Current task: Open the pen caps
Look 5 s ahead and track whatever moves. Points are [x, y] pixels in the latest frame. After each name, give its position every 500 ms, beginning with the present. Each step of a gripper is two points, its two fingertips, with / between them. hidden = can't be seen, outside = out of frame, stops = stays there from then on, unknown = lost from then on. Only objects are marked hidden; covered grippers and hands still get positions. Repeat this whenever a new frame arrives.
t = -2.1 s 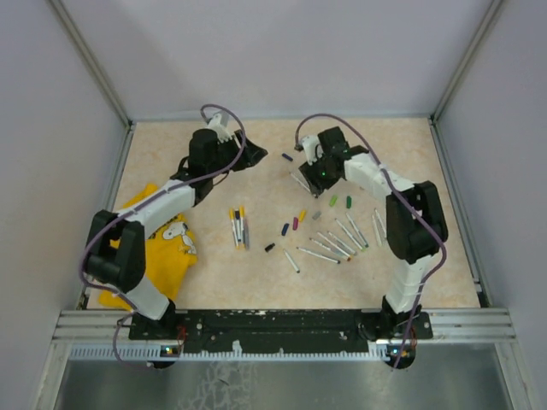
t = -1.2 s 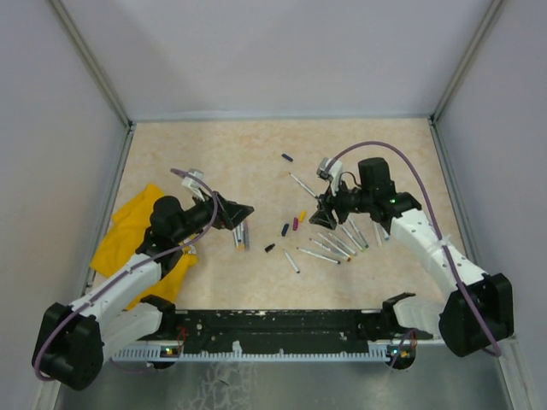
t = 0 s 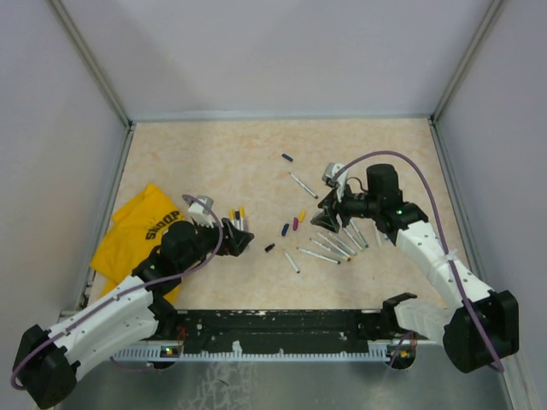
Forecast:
grey-purple pen: [246, 231] [246, 231] [246, 231] [246, 231] [246, 231] [246, 231] [246, 231] [248, 231] [250, 230] [258, 223] [260, 224]
translucent pink pen cap: [246, 219] [246, 219] [246, 219] hidden hidden hidden hidden hidden hidden [260, 209] [261, 209]
robot's left gripper: [231, 230]/[252, 234] [227, 233]/[248, 236] [228, 240]/[248, 241] [236, 236]/[246, 237] [245, 228]/[253, 229] [244, 234]/[251, 235] [244, 236]/[250, 237] [245, 237]/[250, 238] [249, 236]/[252, 237] [255, 230]/[255, 230] [262, 235]/[262, 235]

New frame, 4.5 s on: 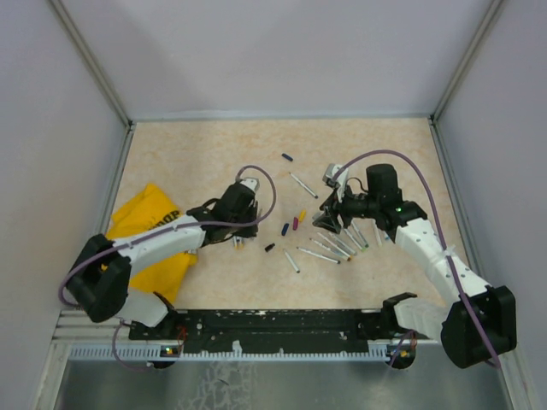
grey-purple pen: [258, 223] [260, 224] [262, 224] [262, 223] [260, 220] [258, 216] [262, 216] [269, 215] [283, 214] [293, 215] [294, 217]
translucent pink pen cap: [260, 209] [261, 209] [262, 208] [262, 206] [259, 203] [256, 200] [259, 200] [266, 198] [281, 197] [289, 198] [291, 200]
robot's left gripper: [255, 229]/[255, 229] [262, 235]/[262, 235] [265, 231]/[265, 231] [264, 231]/[264, 231] [260, 227]/[260, 227] [261, 223]/[261, 223] [263, 223]/[263, 223] [270, 222]/[270, 222] [284, 218]/[284, 218] [299, 219]/[299, 219] [300, 218]/[300, 218]
robot's right gripper: [313, 222]/[319, 209] [310, 222]/[315, 208] [308, 227]/[311, 212] [308, 229]/[310, 215] [307, 231]/[309, 217] [305, 231]/[307, 218] [302, 235]/[304, 222] [301, 233]/[303, 221] [297, 233]/[299, 221] [293, 230]/[295, 223] [293, 228]/[294, 226]

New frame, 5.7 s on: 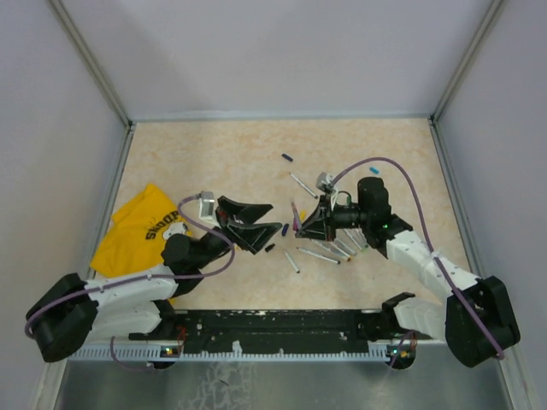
grey-purple pen: [297, 220] [299, 223] [300, 227] [302, 229] [303, 231] [303, 233] [307, 234] stops
translucent pink pen cap: [292, 203] [293, 207] [294, 211] [295, 213] [277, 193] [250, 162] hidden hidden hidden [282, 176] [286, 180]
robot's left gripper: [271, 205]/[280, 222] [280, 205]/[291, 216] [297, 212]/[297, 212] [301, 216]/[301, 216] [282, 190]/[282, 190] [254, 169]/[254, 169] [258, 191]/[258, 191] [264, 191]/[264, 191] [269, 182]/[270, 182] [269, 179]/[270, 179] [265, 179]/[269, 177]

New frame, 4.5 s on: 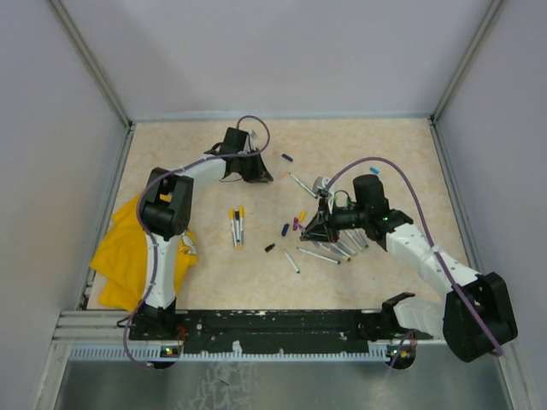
grey-purple pen: [309, 235] [309, 235] [309, 235] [310, 224] [306, 207] [302, 196] [297, 197] [293, 199] stops
translucent pink pen cap: [282, 176] [287, 180] [291, 184] [291, 184] [291, 184] [291, 184] hidden hidden hidden hidden hidden
robot's left gripper: [269, 179]/[270, 179] [264, 179]/[269, 177] [260, 179]/[267, 177] [235, 188]/[253, 192] [228, 202]/[243, 209] [209, 199]/[229, 208] [195, 210]/[220, 218] stops
robot's right gripper: [301, 235]/[301, 234] [301, 235]/[301, 234] [301, 234]/[302, 233] [303, 225]/[303, 224] [301, 210]/[302, 208] [299, 200]/[299, 198] [298, 198]/[299, 197] [291, 202]/[292, 201] [285, 199]/[287, 198] [284, 203]/[288, 198] [283, 198]/[288, 192]

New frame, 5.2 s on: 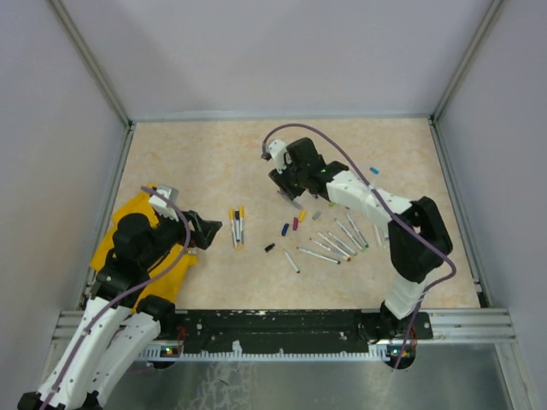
robot's left gripper: [195, 214]/[220, 222] [216, 223]/[234, 229] [223, 227]/[240, 229] [235, 231]/[256, 235] [232, 225]/[256, 229] [233, 217]/[258, 221] [234, 217]/[258, 220] stops
robot's right gripper: [282, 192]/[288, 185] [302, 197]/[310, 183] [313, 204]/[320, 193] stops

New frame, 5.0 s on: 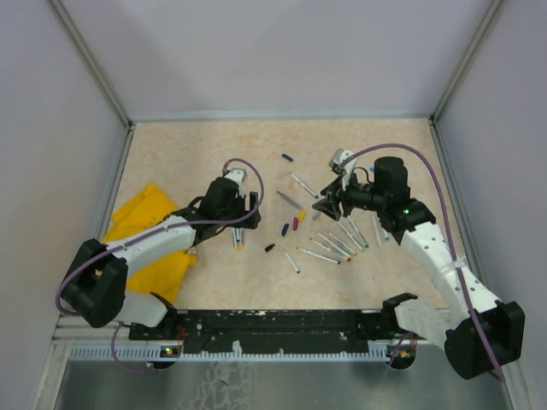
white pen with yellow cap: [242, 225] [242, 225] [242, 225] [242, 225] [242, 225] [243, 225] [247, 225] [249, 224] [249, 224] [253, 222] [258, 221]
robot's left gripper: [237, 214]/[259, 217] [238, 211]/[261, 215] [241, 208]/[263, 212] [243, 210]/[256, 212] [239, 221]/[249, 222] [241, 225]/[249, 226] [245, 224]/[250, 225] [247, 224]/[251, 225] [248, 227]/[248, 227] [253, 222]/[253, 222] [265, 221]/[265, 221]
robot's right gripper: [313, 204]/[320, 192] [313, 204]/[320, 192] [313, 205]/[320, 193] [313, 205]/[320, 193] [313, 205]/[320, 194] [313, 206]/[320, 194] [313, 206]/[320, 194] [313, 206]/[320, 194] [312, 207]/[318, 195] [307, 214]/[312, 202] [302, 225]/[305, 214]

